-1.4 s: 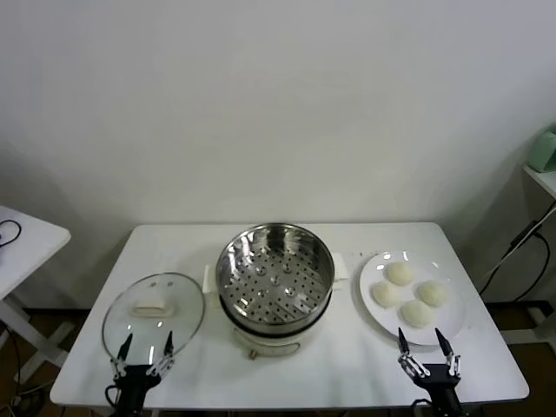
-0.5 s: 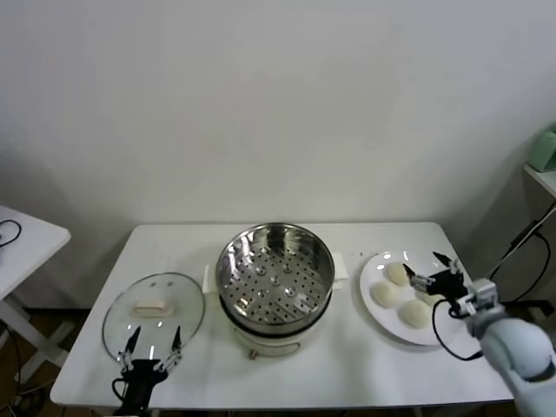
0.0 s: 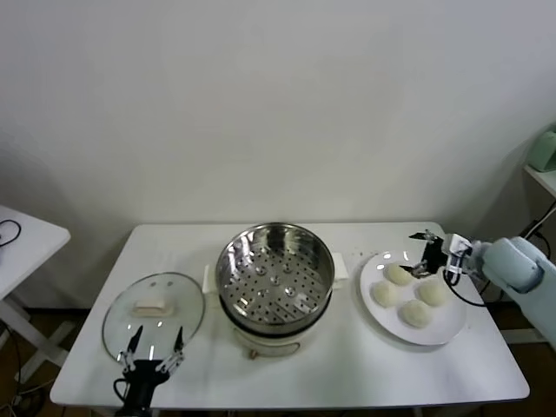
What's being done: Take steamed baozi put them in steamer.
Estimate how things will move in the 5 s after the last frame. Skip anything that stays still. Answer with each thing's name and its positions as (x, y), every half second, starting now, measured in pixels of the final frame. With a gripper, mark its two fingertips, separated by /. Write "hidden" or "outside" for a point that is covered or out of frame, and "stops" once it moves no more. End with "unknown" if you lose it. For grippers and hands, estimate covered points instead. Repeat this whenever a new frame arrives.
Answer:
white baozi: (400, 273) (400, 273) (400, 273) (400, 273) (399, 273) (398, 273) (397, 269) (391, 252) (386, 235) (372, 222) (323, 227)
robot's left gripper: (143, 325)/(181, 326) (141, 329)/(179, 329) (139, 332)/(177, 333) (140, 336)/(179, 337) stops
robot's right gripper: (408, 241)/(403, 272) (412, 246)/(421, 275) (409, 252)/(421, 278) (402, 256)/(412, 282) (397, 258)/(406, 284) (395, 259)/(404, 285) (395, 262)/(404, 287) (398, 262)/(407, 283) (396, 242)/(408, 263) (348, 202)/(368, 222) (293, 220)/(320, 232)

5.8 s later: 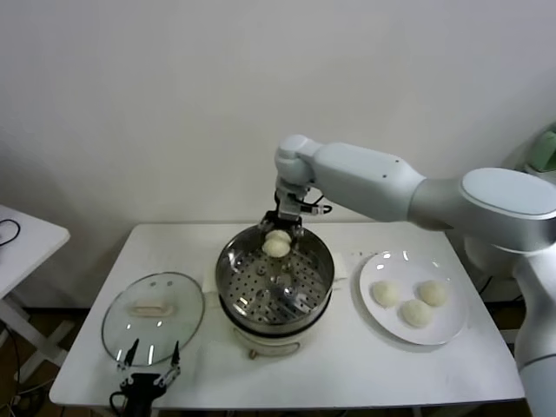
white baozi: (386, 294) (386, 294) (386, 294) (386, 294) (386, 294) (386, 294) (386, 294) (386, 294) (386, 294) (385, 291) (369, 281)
robot's right gripper: (263, 243)/(290, 248) (258, 247)/(285, 251) (259, 250)/(286, 252) (257, 244)/(290, 249) (299, 224)/(328, 242) (367, 239)/(385, 267) (385, 265)/(399, 293) (385, 275)/(398, 303) (384, 280)/(396, 307) (383, 281)/(393, 304) (389, 265)/(401, 287)

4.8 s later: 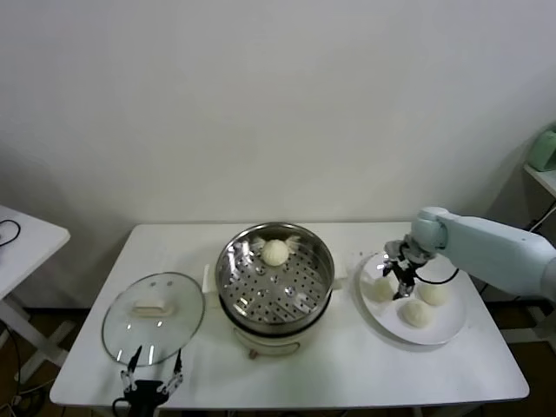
white baozi: (384, 289) (346, 268) (307, 246) (278, 239) (265, 255) (251, 270) (245, 277) stops
robot's right gripper: (386, 277)/(396, 299) (381, 241)/(393, 265) (319, 215)/(327, 244) (261, 236)/(269, 264) (249, 255)/(257, 281) (245, 263)/(254, 288) (244, 261)/(257, 291) (283, 251)/(298, 281) (371, 257)/(388, 288) (412, 278)/(429, 309) (415, 290)/(432, 320)

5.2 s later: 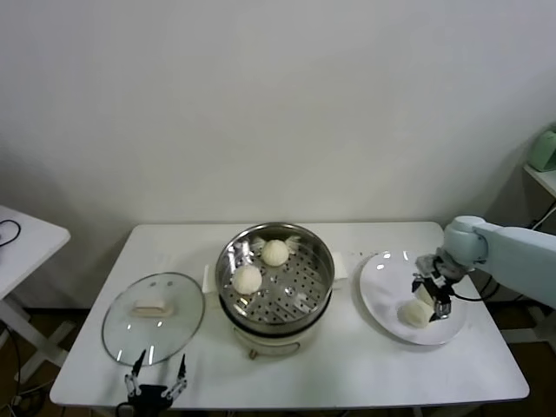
white baozi: (416, 314) (416, 314) (416, 313) (404, 282) (367, 236) (314, 262) (281, 301) (275, 308) stops
robot's right gripper: (414, 294)/(430, 324) (413, 298)/(429, 328) (413, 301)/(426, 325) (398, 268)/(415, 291) (352, 224)/(377, 243) (297, 258)/(328, 270) (266, 298)/(296, 303) (260, 305)/(289, 307) (268, 284)/(304, 290) (347, 242)/(377, 263) (413, 256)/(435, 282)

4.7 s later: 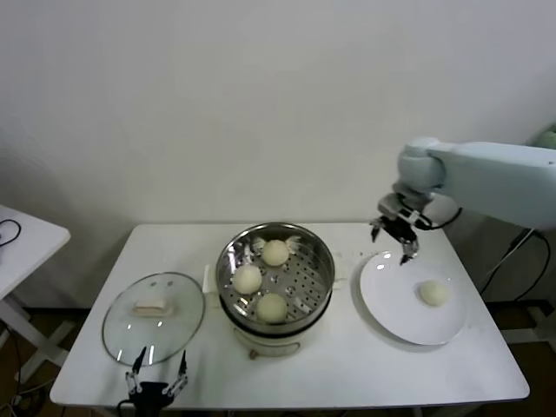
white baozi: (432, 293) (432, 293) (432, 293) (432, 293) (432, 290) (414, 268) (365, 237) (312, 246) (302, 268) (303, 272) (302, 273)
robot's right gripper: (379, 244)/(405, 268) (423, 263)/(443, 290) (432, 277)/(450, 304) (429, 279)/(445, 306) (432, 281)/(444, 302) (418, 259)/(430, 280) (358, 221)/(368, 245) (310, 236)/(319, 262) (303, 258)/(312, 283) (304, 261)/(312, 286) (301, 249)/(311, 280)

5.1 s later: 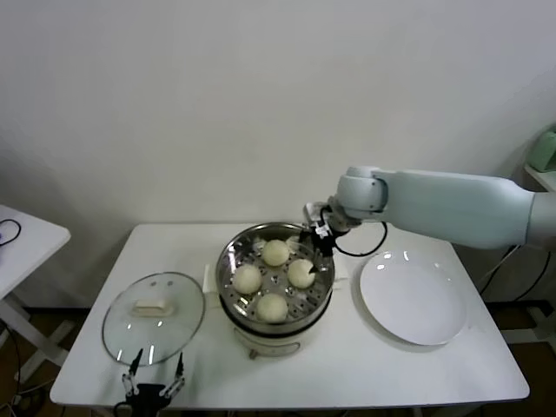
robot's left gripper: (143, 348)/(181, 351) (138, 341)/(177, 344) (136, 332)/(175, 334) (131, 326)/(170, 326) (126, 323)/(166, 322) (115, 303)/(152, 312) (130, 296)/(149, 313) (132, 294)/(146, 312) (135, 287)/(147, 305) (139, 287)/(150, 303) (145, 292)/(149, 297)
robot's right gripper: (301, 243)/(310, 274) (291, 189)/(285, 223) (322, 162)/(298, 191) (399, 197)/(364, 209) (438, 271)/(403, 273) (444, 301)/(410, 300) (448, 310)/(414, 308) (451, 315)/(417, 311) (454, 317)/(420, 314) stops

